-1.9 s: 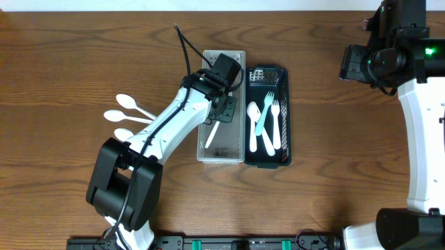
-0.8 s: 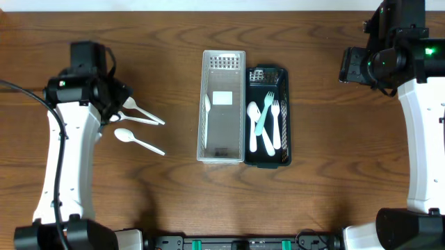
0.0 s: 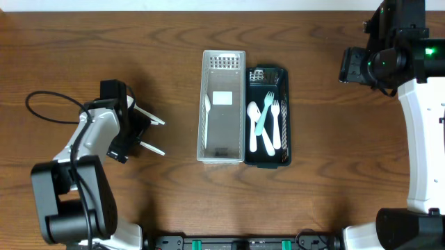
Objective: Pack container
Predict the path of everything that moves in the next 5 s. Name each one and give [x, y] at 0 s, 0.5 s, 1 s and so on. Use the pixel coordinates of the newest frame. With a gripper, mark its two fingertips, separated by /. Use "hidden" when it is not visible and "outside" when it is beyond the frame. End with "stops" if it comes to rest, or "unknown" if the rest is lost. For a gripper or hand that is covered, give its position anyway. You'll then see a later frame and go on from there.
white plastic spoon: [138, 141] [138, 141] [138, 141] [138, 141] [138, 141] [148, 138] [173, 133] [203, 127] [213, 127] stops
robot's left gripper: [124, 155]/[141, 130] [128, 155]/[141, 135] [131, 150]/[140, 136] [132, 146]/[139, 135] [135, 141]/[136, 139] [139, 145]/[140, 145] [191, 100]/[192, 100] [216, 114]/[217, 114] [204, 119]/[223, 123] [150, 75]/[177, 73] [95, 127]/[112, 101]

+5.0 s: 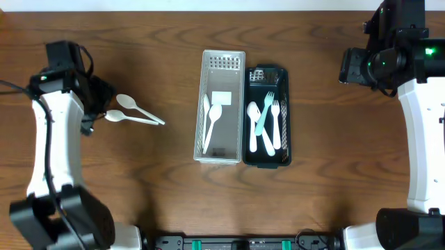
white plastic spoon: [130, 117] [130, 117] [131, 117] [131, 116] [131, 116] [130, 117] [130, 119] [127, 126] hidden hidden hidden
robot's left gripper: [92, 125]/[110, 99] [116, 140]/[130, 116] [119, 140]/[132, 117] [120, 135]/[133, 113] [116, 128]/[129, 106] [118, 133]/[132, 111] [117, 137]/[131, 117] [124, 132]/[128, 127] [126, 132]/[126, 131] [154, 108]/[155, 107] [220, 118]/[221, 119]

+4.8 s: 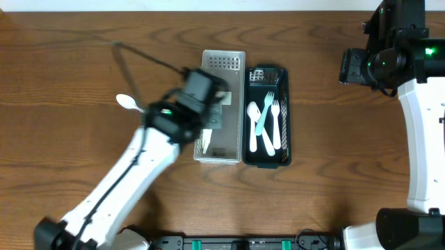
robot's left gripper: [208, 109]/[209, 109] [214, 124]/[225, 127] [171, 72]/[194, 73] [97, 99]/[114, 81] [125, 116]/[142, 98] [129, 119]/[144, 104] [137, 113]/[138, 112] [148, 89]/[149, 89] [222, 92]/[223, 92] [215, 108]/[221, 110] [193, 81]/[225, 89]
robot's right gripper: [343, 69]/[370, 73] [343, 70]/[370, 74] [342, 70]/[370, 74] [342, 70]/[370, 74] [342, 70]/[370, 74] [343, 71]/[370, 75] [343, 71]/[370, 74] [343, 67]/[370, 71] [343, 67]/[370, 71] [343, 69]/[370, 72] [341, 57]/[373, 61]

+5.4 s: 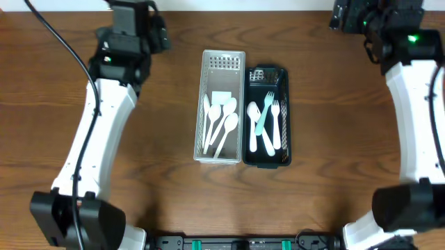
robot's left gripper: [111, 33]/[150, 26] [94, 55]/[133, 48] [91, 84]/[132, 76] [87, 115]/[131, 107] [84, 127]/[129, 119] [85, 127]/[129, 119] [86, 127]/[130, 119] [86, 127]/[130, 119] [86, 127]/[130, 119] [89, 151]/[132, 144] [98, 141]/[139, 136]
robot's right gripper: [336, 3]/[376, 6] [333, 27]/[371, 29] [345, 64]/[386, 68] [342, 107]/[384, 111] [338, 126]/[379, 130] [336, 130]/[377, 132] [327, 133]/[368, 130] [324, 141]/[364, 137] stops

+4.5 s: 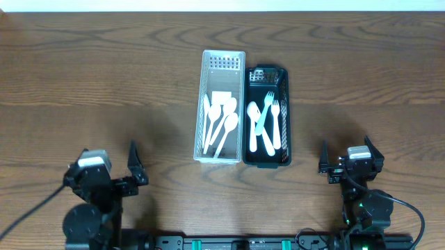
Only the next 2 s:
robot's left gripper: [89, 151]/[132, 144] [98, 141]/[139, 136] [111, 142]/[149, 141] stops

